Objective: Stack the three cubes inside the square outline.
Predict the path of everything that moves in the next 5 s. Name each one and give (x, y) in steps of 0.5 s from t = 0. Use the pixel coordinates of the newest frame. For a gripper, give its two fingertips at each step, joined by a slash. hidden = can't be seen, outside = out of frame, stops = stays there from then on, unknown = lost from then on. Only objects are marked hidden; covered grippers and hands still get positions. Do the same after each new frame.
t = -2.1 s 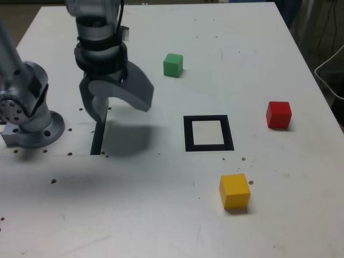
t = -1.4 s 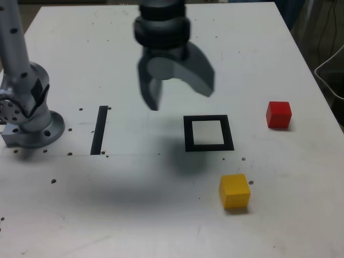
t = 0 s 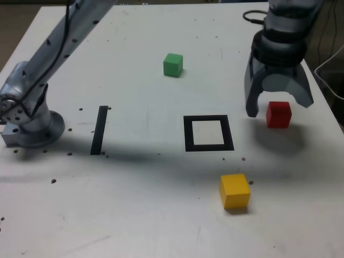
red cube: (279, 115) (279, 115) (279, 115) (279, 115) (263, 104) (247, 94) (223, 101) (201, 116) (207, 123) (205, 126) (205, 127)
gripper: (301, 113)/(256, 109) (311, 116)/(268, 114) (303, 117)/(268, 115) (291, 116)/(270, 115) (281, 118)/(269, 117) (270, 100)/(260, 100) (226, 100)/(216, 99) (200, 116)/(191, 116) (212, 124)/(202, 124) (225, 127)/(197, 127) (238, 123)/(192, 121)

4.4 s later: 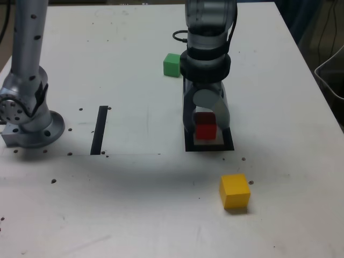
gripper: (222, 127)/(199, 127) (236, 124)/(192, 122) (233, 109)/(186, 107) (226, 94)/(176, 90) (229, 106)/(175, 102) (247, 122)/(188, 122) (257, 152)/(201, 152) (271, 174)/(216, 174) (262, 192)/(214, 190) (249, 196)/(214, 194) (243, 191)/(220, 192)

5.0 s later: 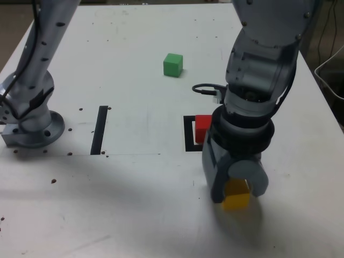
yellow cube: (234, 192) (232, 195) (220, 146) (215, 133) (210, 121) (206, 112) stops
gripper: (243, 191)/(220, 192) (235, 195)/(220, 195) (224, 149)/(210, 149) (213, 105)/(200, 105) (208, 109)/(196, 109) (209, 113)/(197, 112) (221, 116)/(197, 115) (242, 113)/(194, 111) (240, 110)/(192, 108) (232, 105)/(184, 102) (220, 80)/(173, 74)

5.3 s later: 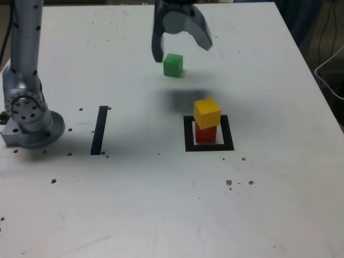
green cube: (173, 65) (173, 65) (173, 65) (173, 65) (173, 65) (172, 64) (173, 59) (187, 50) (196, 55) (200, 73) (202, 89)
gripper: (205, 63)/(162, 57) (195, 67)/(156, 58) (193, 68)/(157, 59) (192, 69)/(165, 62) (179, 68)/(163, 64) (176, 68)/(167, 65) (175, 58)/(168, 56) (188, 40)/(180, 39) (200, 54)/(191, 53) (202, 72)/(193, 72) (203, 89)/(194, 88)

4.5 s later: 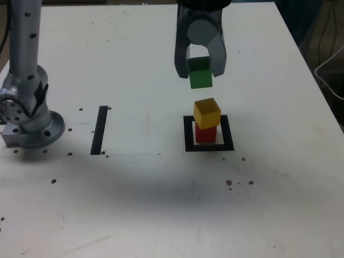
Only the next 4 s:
green cube: (200, 73) (202, 89) (202, 93) (206, 92) (207, 91) (205, 97) stops
gripper: (202, 72)/(193, 72) (203, 89)/(194, 88) (207, 95)/(196, 94) (210, 92)/(198, 91) (211, 93)/(199, 91) (230, 101)/(194, 95) (241, 100)/(191, 92) (242, 89)/(190, 83) (201, 86)/(149, 78)

